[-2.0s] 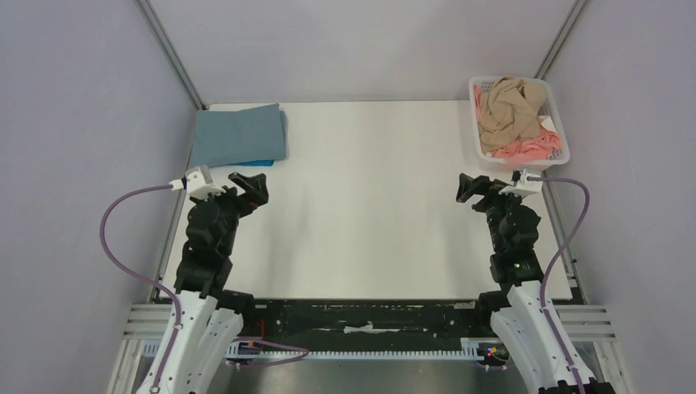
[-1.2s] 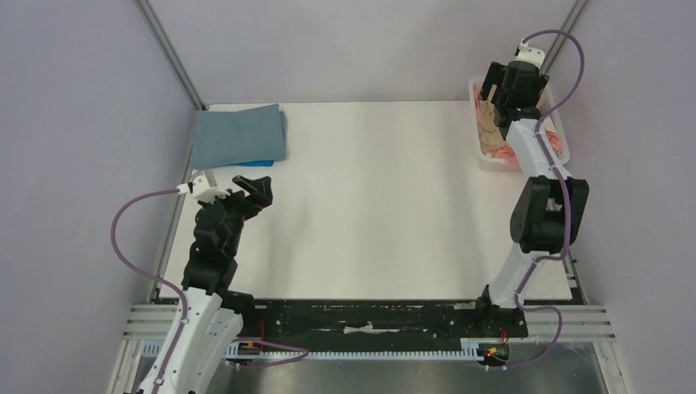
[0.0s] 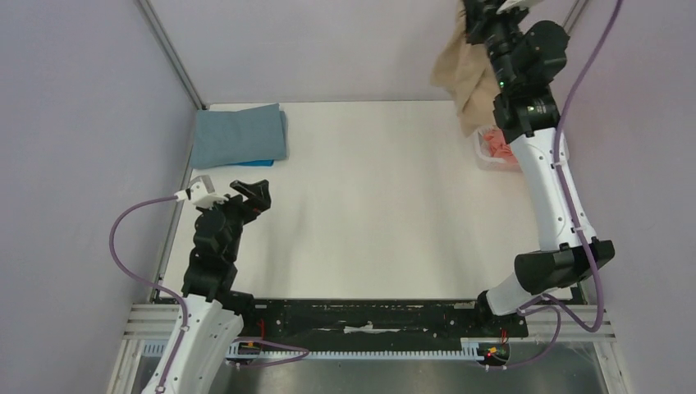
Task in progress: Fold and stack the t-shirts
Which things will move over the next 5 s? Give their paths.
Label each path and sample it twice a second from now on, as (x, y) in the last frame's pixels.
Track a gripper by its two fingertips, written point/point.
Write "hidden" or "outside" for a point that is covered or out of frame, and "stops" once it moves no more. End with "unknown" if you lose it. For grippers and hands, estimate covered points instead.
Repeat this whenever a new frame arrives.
tan t-shirt: (476, 72) (340, 132) (352, 164) (364, 195) (364, 196) (365, 196) (363, 197) (363, 198) (367, 199) (354, 202) (342, 186)
robot's left gripper: (241, 194)/(264, 180) (231, 201)/(250, 183) (250, 214)/(270, 195) (263, 217)/(285, 199) (274, 204)/(290, 193) (282, 202)/(282, 202) (283, 222)/(283, 222) (286, 215)/(286, 215) (283, 206)/(283, 206) (244, 141)/(244, 141) (218, 100)/(218, 100)
robot's right gripper: outside (402, 81)/(404, 80) (419, 167)/(452, 162) (404, 209)/(432, 199) (408, 210)/(438, 201) (411, 212)/(441, 204) (408, 234)/(438, 227) (402, 246)/(426, 242) (426, 233)/(427, 233) (441, 171)/(442, 171) (454, 121)/(455, 121)

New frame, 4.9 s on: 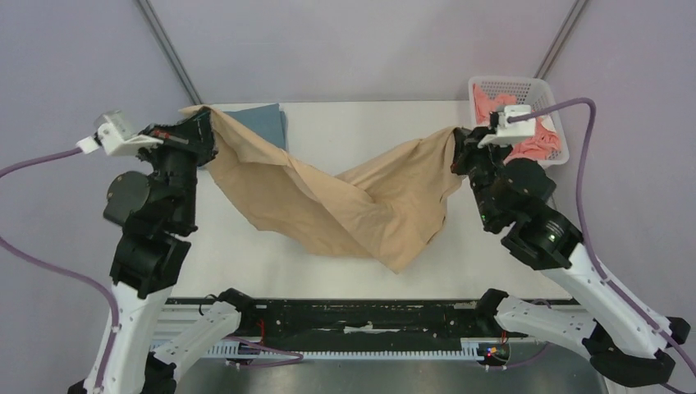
tan t-shirt: (339, 196) (355, 136) (360, 157) (364, 174) (366, 173) (368, 173) (364, 202) (364, 204) (364, 204) (364, 195) (367, 190)
robot's left gripper: (209, 106)/(209, 106) (240, 33)/(240, 33) (245, 186)/(251, 183) (257, 206)/(279, 193) (285, 213)/(307, 201) (303, 218)/(320, 207) (296, 263)/(315, 252) (302, 218)/(323, 207) (306, 215)/(324, 203) stops
robot's right gripper: (457, 126)/(457, 126) (454, 53)/(455, 53) (461, 133)/(467, 132) (444, 168)/(478, 164) (400, 235)/(427, 227) (395, 230)/(422, 225) (408, 216)/(436, 214) (420, 198)/(449, 201) (396, 175)/(423, 176) (373, 135)/(397, 134) (407, 117)/(433, 117)

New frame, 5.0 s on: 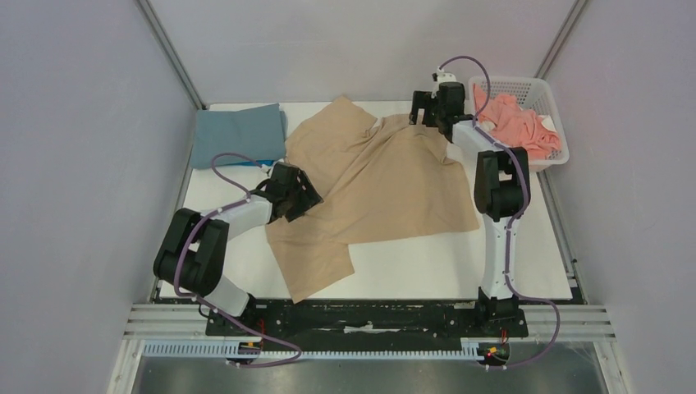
robot's left gripper: (303, 212)/(321, 200) (303, 211)/(321, 199) (301, 198)/(318, 187) (284, 202)/(305, 189) (273, 277)/(294, 267) (283, 284)/(292, 280) (296, 270)/(296, 270) (300, 262)/(300, 262) (300, 261)/(300, 261) (298, 264)/(298, 264) (301, 273)/(301, 273)
robot's right gripper: (410, 117)/(436, 117) (419, 121)/(443, 124) (422, 112)/(447, 113) (398, 108)/(429, 103) (446, 174)/(479, 179) (449, 181)/(482, 187) (443, 188)/(476, 194) (465, 232)/(489, 240) (460, 234)/(478, 240) (467, 236)/(467, 236) (475, 248)/(476, 248)

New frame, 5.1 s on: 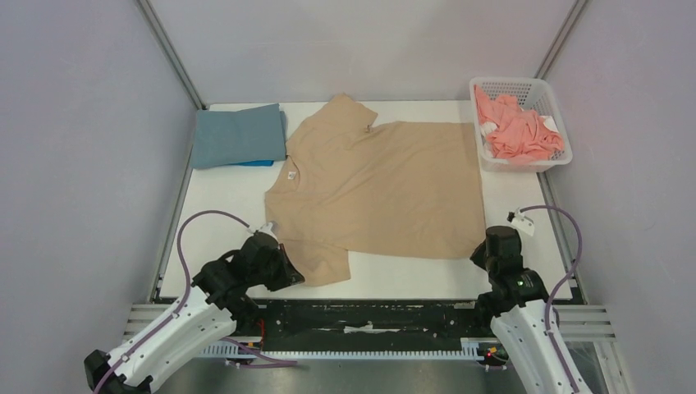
tan t-shirt: (373, 194) (377, 193) (377, 186) (372, 173) (373, 169) (375, 168) (375, 168) (373, 176) (367, 201) (366, 220) (365, 227)
robot's left gripper: (302, 278)/(302, 278) (312, 279)/(312, 279) (328, 224)/(328, 224) (314, 173)/(314, 173) (313, 152)/(313, 152) (311, 143)/(318, 139) (310, 159)/(329, 150) (317, 186)/(336, 177) (307, 227)/(326, 216) (302, 246)/(322, 235) (301, 249)/(321, 237)
robot's right gripper: (478, 249)/(478, 250) (479, 253)/(480, 253) (471, 229)/(471, 229) (476, 199)/(476, 199) (478, 191)/(479, 191) (476, 188)/(486, 193) (441, 184)/(470, 193) (405, 203)/(432, 205) (403, 231)/(430, 231) (403, 250)/(428, 251) (403, 261)/(428, 263)

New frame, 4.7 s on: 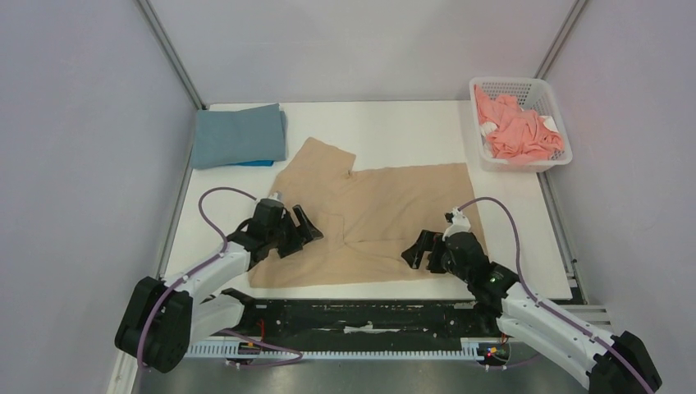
robot's left gripper: (302, 247)/(321, 235) (297, 257)/(317, 245) (297, 194)/(319, 181) (297, 144)/(319, 136) (304, 151)/(321, 147) (310, 151)/(318, 150) (314, 152)/(314, 152) (314, 156)/(314, 156) (314, 158)/(314, 158) (311, 159)/(311, 159) (307, 158)/(307, 158)
robot's right gripper: (402, 256)/(427, 258) (404, 264)/(429, 265) (417, 220)/(445, 222) (416, 223)/(448, 221) (416, 224)/(447, 221) (417, 223)/(448, 220) (426, 217)/(459, 217) (436, 160)/(466, 164) (443, 158)/(466, 162) (464, 179)/(477, 182) (467, 178)/(467, 179)

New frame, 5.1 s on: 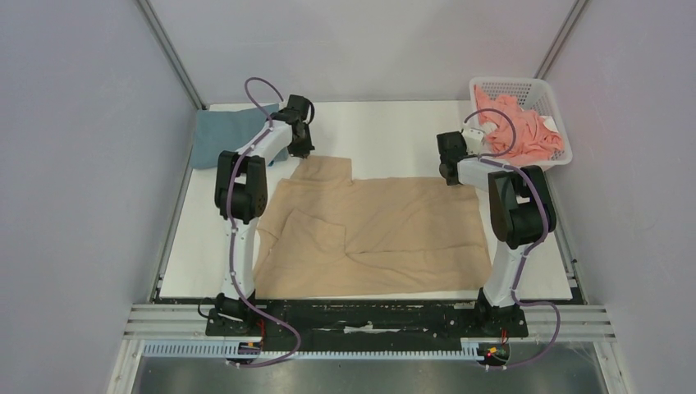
tan t-shirt: (367, 234) (367, 224) (367, 227) (367, 232) (368, 238) (368, 243) (368, 245) (368, 245) (371, 241) (391, 214) (386, 199)
robot's left gripper: (305, 156)/(305, 156) (312, 136)/(312, 136) (320, 166)/(320, 166) (311, 183)/(311, 183) (304, 209)/(304, 209) (293, 223)/(293, 223) (289, 235)/(289, 235) (277, 257)/(294, 246) (303, 244)/(322, 233) (352, 172)/(367, 157) (383, 129)/(390, 112)
robot's right gripper: (465, 175)/(465, 175) (458, 162)/(459, 162) (455, 174)/(455, 174) (458, 189)/(459, 190) (466, 199)/(466, 199) (470, 204)/(470, 204) (472, 208)/(473, 208) (471, 216)/(504, 226) (425, 207)/(455, 208) (404, 229)/(431, 228) (380, 279)/(396, 262)

